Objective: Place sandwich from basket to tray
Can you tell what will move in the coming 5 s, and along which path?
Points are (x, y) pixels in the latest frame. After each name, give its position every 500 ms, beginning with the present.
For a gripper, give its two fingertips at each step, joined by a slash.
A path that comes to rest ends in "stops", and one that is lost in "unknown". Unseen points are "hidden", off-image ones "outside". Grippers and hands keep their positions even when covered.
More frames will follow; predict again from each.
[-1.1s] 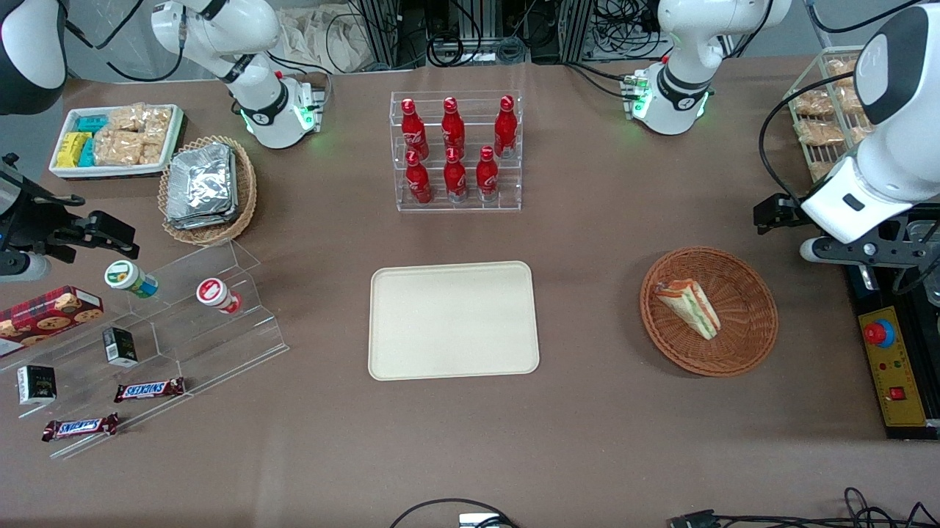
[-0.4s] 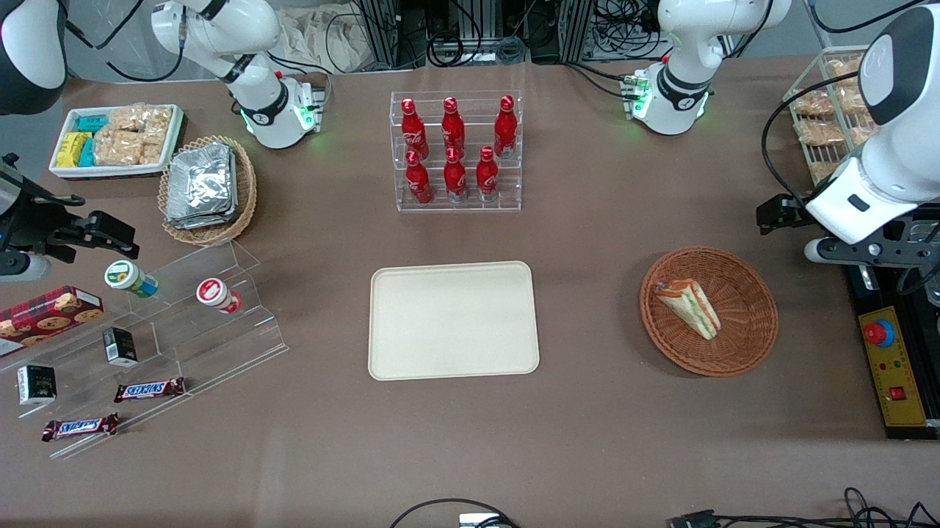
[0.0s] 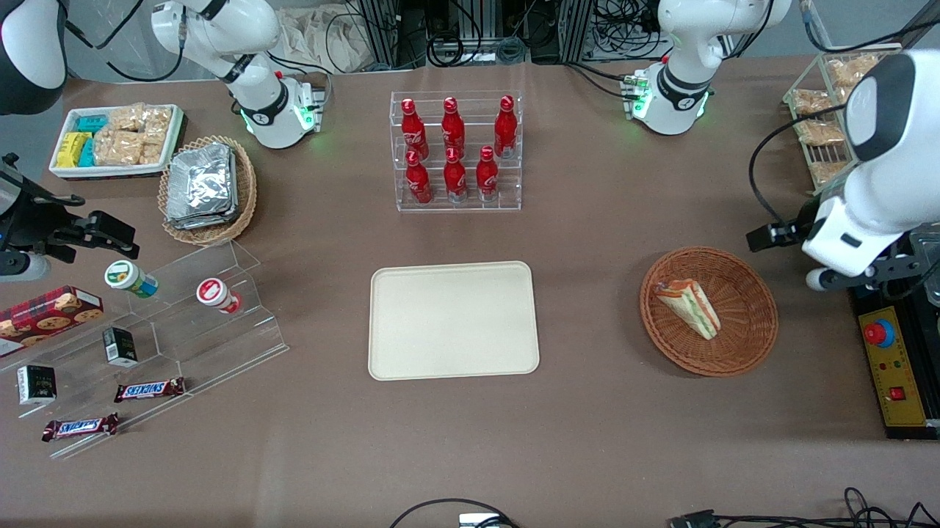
wrapped triangular sandwich: (689, 308) (689, 308) (689, 308) (689, 308) (689, 308) (719, 300) (671, 301) (605, 306) (555, 310) hidden hidden
gripper: (755, 246)/(809, 236) (727, 284)/(769, 267) (705, 309)/(738, 288) (682, 319)/(711, 296) (685, 313)/(699, 302) (724, 296)/(734, 293) (668, 298)/(678, 300) (576, 296)/(585, 297) (538, 306)/(546, 307) (517, 309)/(525, 310) (514, 310)/(525, 311)

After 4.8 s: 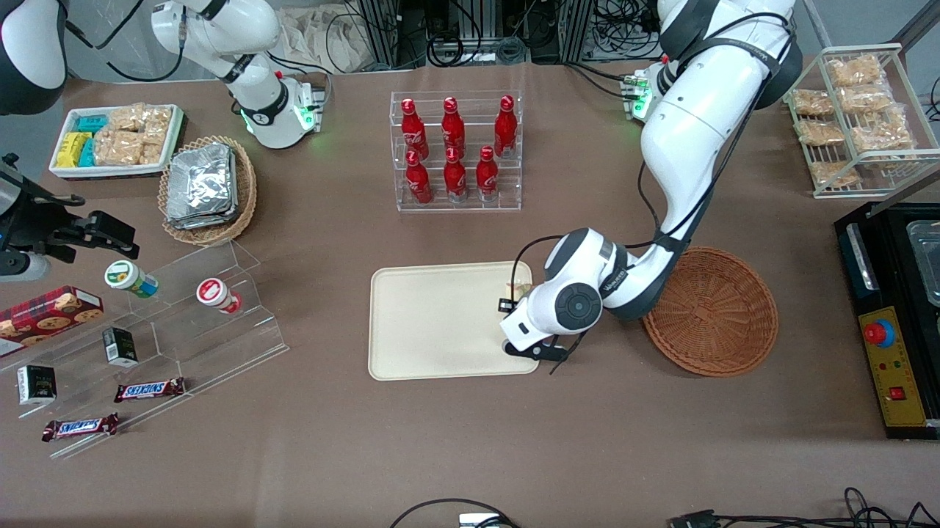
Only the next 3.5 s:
gripper: (516, 310)/(523, 311) (510, 314)/(533, 317) (531, 319)/(575, 324) (664, 287)/(718, 283) (759, 237)/(819, 237) (745, 225)/(804, 225) (753, 222)/(812, 224) (766, 224)/(827, 227)

